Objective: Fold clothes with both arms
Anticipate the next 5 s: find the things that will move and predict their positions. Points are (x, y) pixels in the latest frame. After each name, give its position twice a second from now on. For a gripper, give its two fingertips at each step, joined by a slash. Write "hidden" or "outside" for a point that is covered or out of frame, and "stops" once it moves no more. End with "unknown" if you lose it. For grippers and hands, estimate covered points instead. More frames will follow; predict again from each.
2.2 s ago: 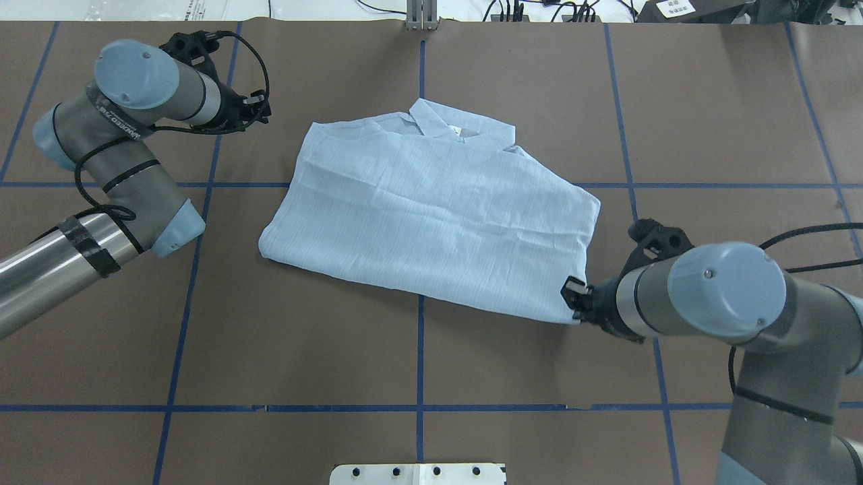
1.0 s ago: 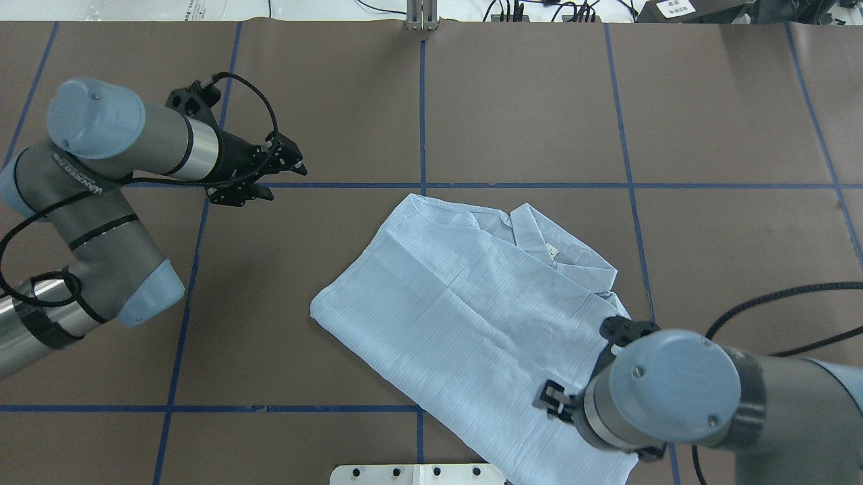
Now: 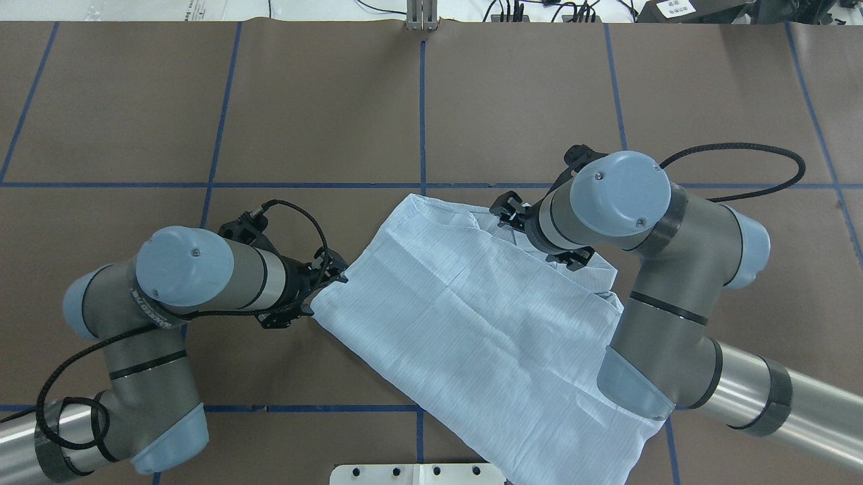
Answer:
light blue collared shirt: (502, 338) (502, 338) (498, 336) (446, 302) (401, 271) (389, 258) (383, 252) stops
robot's left gripper: (313, 308)/(344, 279) (320, 338)/(351, 311) (331, 323)/(341, 314) (308, 249)/(308, 249) (289, 130)/(289, 130) (293, 108)/(309, 94) (276, 130)/(311, 98) (272, 133)/(307, 100) (267, 134)/(302, 102) stops
robot's right gripper: (503, 224)/(547, 256) (508, 215)/(551, 247) (507, 215)/(550, 247) (508, 214)/(551, 247) (507, 213)/(550, 246) (476, 226)/(516, 264) (445, 289)/(480, 330) (437, 312)/(463, 358) (435, 336)/(460, 382) (436, 349)/(461, 393) (438, 348)/(463, 392)

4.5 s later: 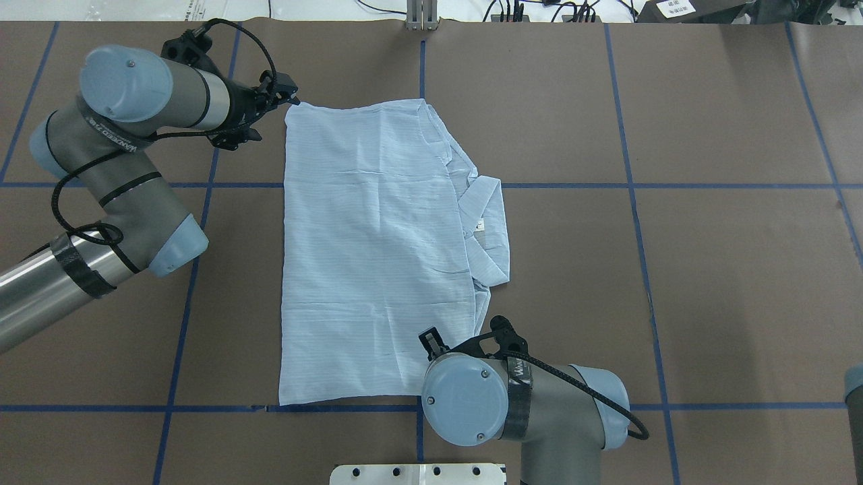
robot's left gripper: (261, 134)/(296, 102) (261, 133)/(296, 101) (262, 133)/(297, 101) (263, 132)/(298, 100) (266, 132)/(300, 99) (282, 195)/(315, 158) (298, 314)/(331, 272) (295, 382)/(328, 339) (291, 383)/(324, 340) (292, 378)/(325, 334) (294, 376)/(326, 333)
robot's right gripper: (436, 349)/(461, 393) (438, 348)/(462, 392) (437, 352)/(458, 391) (445, 369)/(447, 374) (442, 366)/(442, 366) (445, 360)/(445, 361) (447, 363)/(448, 363) (445, 367)/(449, 375) (441, 359)/(455, 383) (439, 358)/(455, 388) (438, 361)/(457, 396)

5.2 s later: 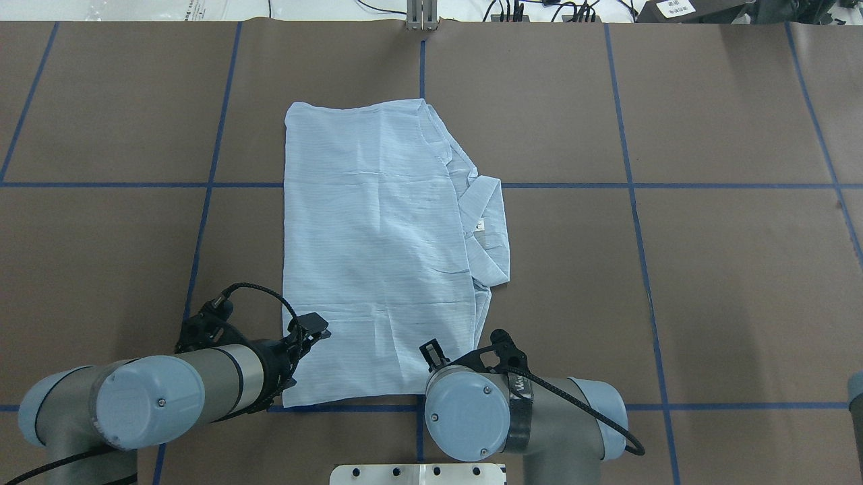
light blue collared shirt: (383, 252) (383, 252) (383, 252) (383, 252) (383, 252) (383, 252) (383, 252) (383, 251) (383, 248) (382, 236) (383, 209)
robot's left gripper: (294, 376)/(326, 332) (294, 376)/(326, 332) (294, 376)/(326, 332) (293, 375)/(325, 332) (287, 380)/(318, 337) (277, 385)/(307, 345) (275, 389)/(305, 350) (282, 408)/(307, 373) (296, 377)/(298, 375) (308, 343)/(309, 342) (302, 215)/(303, 214)
robot's right gripper: (438, 362)/(458, 398) (433, 360)/(454, 398) (431, 359)/(447, 388) (434, 359)/(434, 359) (428, 356)/(429, 357) (429, 356)/(430, 357) (429, 356)/(429, 357) (428, 356)/(428, 356) (427, 356)/(427, 357) (429, 335)/(430, 336) (401, 213)/(401, 214)

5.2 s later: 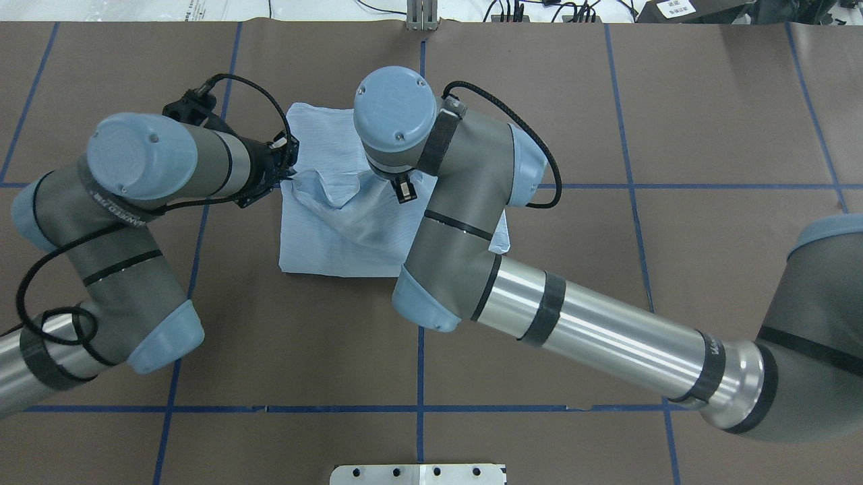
light blue collared shirt: (384, 197) (380, 177) (381, 165) stops
robot's left gripper: (291, 173)/(292, 173) (285, 125)/(285, 124) (297, 95)/(297, 94) (297, 76)/(298, 75) (288, 87)/(310, 65) (267, 86)/(303, 58) (172, 92)/(217, 85) outside/(38, 109) outside outside outside
robot's right gripper: (395, 172)/(395, 173) (407, 138)/(408, 139) (420, 116)/(420, 117) (432, 101)/(432, 102) (423, 82)/(433, 106) (455, 58)/(483, 96) (578, 82)/(623, 101) (766, 89)/(820, 100) outside outside outside

